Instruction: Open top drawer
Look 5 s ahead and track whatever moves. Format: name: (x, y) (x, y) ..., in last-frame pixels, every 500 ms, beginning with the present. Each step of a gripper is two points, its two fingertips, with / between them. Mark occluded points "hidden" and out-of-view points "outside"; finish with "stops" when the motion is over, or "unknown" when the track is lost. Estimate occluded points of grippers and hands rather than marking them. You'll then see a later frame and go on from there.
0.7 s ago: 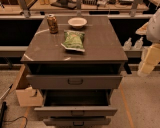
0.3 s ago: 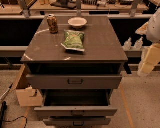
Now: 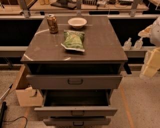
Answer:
robot gripper: (139, 35)/(142, 78) (137, 48)/(139, 92) (131, 56)/(133, 100) (125, 59)/(128, 103) (121, 62)/(124, 105) (113, 65)/(115, 107) (106, 67)/(107, 104) (105, 67)/(105, 101) (103, 68)/(104, 99) (101, 69)/(102, 97) (100, 73)/(100, 92)

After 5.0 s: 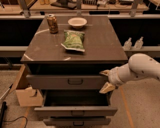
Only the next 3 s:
gray top drawer: (75, 77) (75, 81) (75, 84) (74, 87) (74, 90) (74, 91) (74, 91)
robot gripper: (100, 73)/(100, 92) (102, 80)/(103, 94) (105, 86)/(105, 95) (107, 92)/(107, 98) (109, 95)/(109, 100) (111, 95)/(111, 99) (112, 90)/(112, 92)

